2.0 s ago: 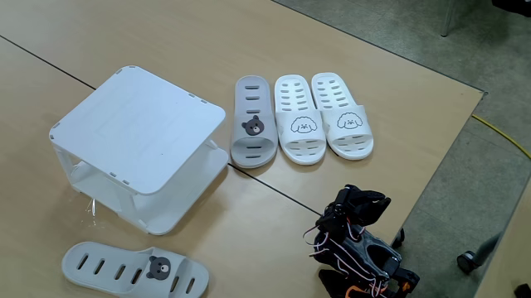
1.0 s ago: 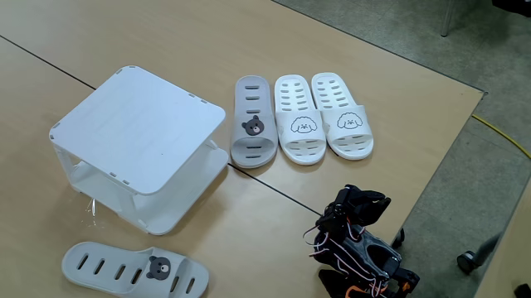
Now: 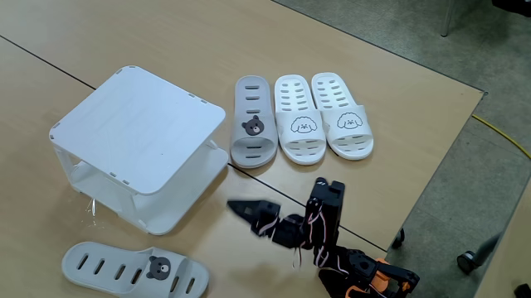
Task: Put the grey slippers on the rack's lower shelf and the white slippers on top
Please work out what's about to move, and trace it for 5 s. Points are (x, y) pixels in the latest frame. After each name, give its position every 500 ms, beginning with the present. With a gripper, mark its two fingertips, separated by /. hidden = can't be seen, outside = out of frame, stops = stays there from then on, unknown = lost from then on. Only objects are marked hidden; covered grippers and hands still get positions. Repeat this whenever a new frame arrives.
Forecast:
grey bear slipper: (135, 272) (135, 272) (135, 272) (130, 271) (174, 260) (206, 244) (192, 208) (159, 190) (137, 184) stops
gripper: (226, 202)/(226, 202) (176, 262)/(177, 271) (163, 271)/(167, 282) (140, 261)/(140, 263) (158, 232)/(158, 232) (215, 215)/(216, 216) (213, 186)/(213, 186) (166, 171)/(167, 171) (138, 168)/(138, 168) (144, 173)/(146, 183) (163, 181)/(167, 192)

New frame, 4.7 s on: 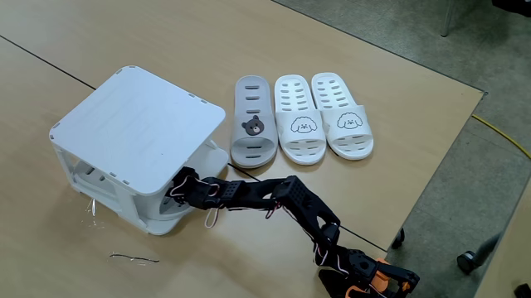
grey bear slipper: (253, 122) (253, 122) (253, 122) (253, 121) (253, 120) (252, 119) (270, 121) (265, 146) (242, 168) (214, 178) (175, 152)
gripper: (152, 175)/(154, 185) (175, 188)/(179, 198) (235, 163)/(235, 163) (254, 144)/(252, 153) (249, 123)/(245, 134) (252, 110)/(251, 110) (274, 106)/(274, 106) (273, 140)/(273, 141) (241, 169)/(241, 169) (212, 164)/(212, 165) (183, 136)/(183, 136)

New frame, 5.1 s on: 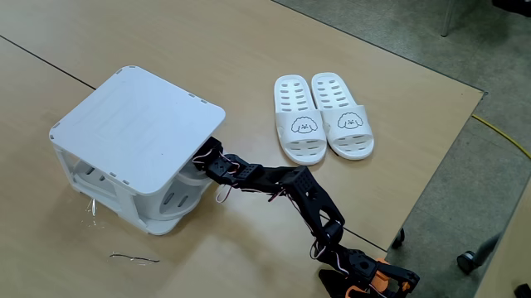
grey bear slipper: (167, 147) (165, 147) (188, 156) (177, 152) (175, 152) stops
white puppy slipper: (299, 120) (299, 120) (299, 120) (299, 120) (299, 120) (299, 120) (299, 120) (298, 117) (298, 113) (297, 110) (304, 68)
gripper: (179, 134)/(179, 134) (184, 137)/(184, 148) (215, 147)/(215, 159) (189, 142)/(189, 152) (174, 139)/(174, 151) (192, 151)/(193, 166) (254, 147)/(254, 147) (313, 138)/(309, 147) (307, 117)/(301, 128) (298, 99)/(298, 99) (307, 43)/(307, 43)

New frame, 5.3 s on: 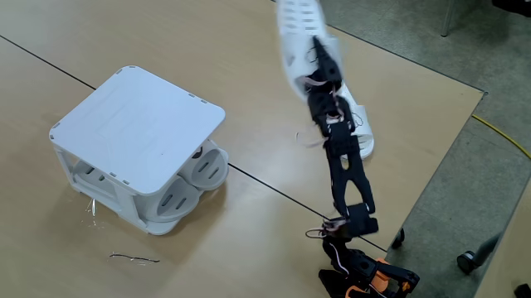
white puppy slipper: (308, 43) (210, 97) (131, 141) (125, 141) (119, 141) stops
gripper: (309, 39)/(309, 39) (201, 122)/(201, 122) (137, 114)/(137, 115) (125, 119)/(124, 134) (136, 129)/(138, 146) (170, 123)/(170, 133) (266, 137)/(265, 140) (344, 145)/(343, 148) (352, 130)/(347, 138) (359, 119)/(354, 126) (346, 107)/(341, 116)

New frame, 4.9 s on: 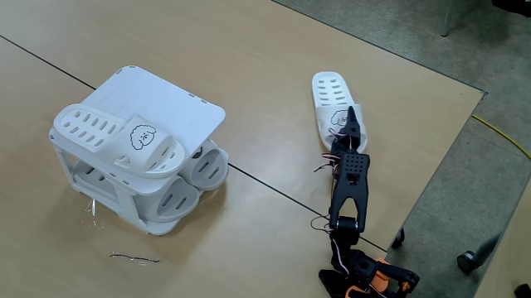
white puppy slipper: (339, 114) (339, 110) (348, 86) (329, 43) (234, 59) (172, 81) (155, 100) stops
gripper: (350, 107)/(345, 115) (341, 108)/(337, 113) (361, 68)/(360, 68) (329, 46)/(328, 46) (251, 60)/(250, 60) (179, 68)/(179, 68) (164, 87)/(163, 100) (172, 90)/(171, 109) (205, 80)/(203, 86) (282, 135)/(282, 135) (384, 193)/(384, 192)

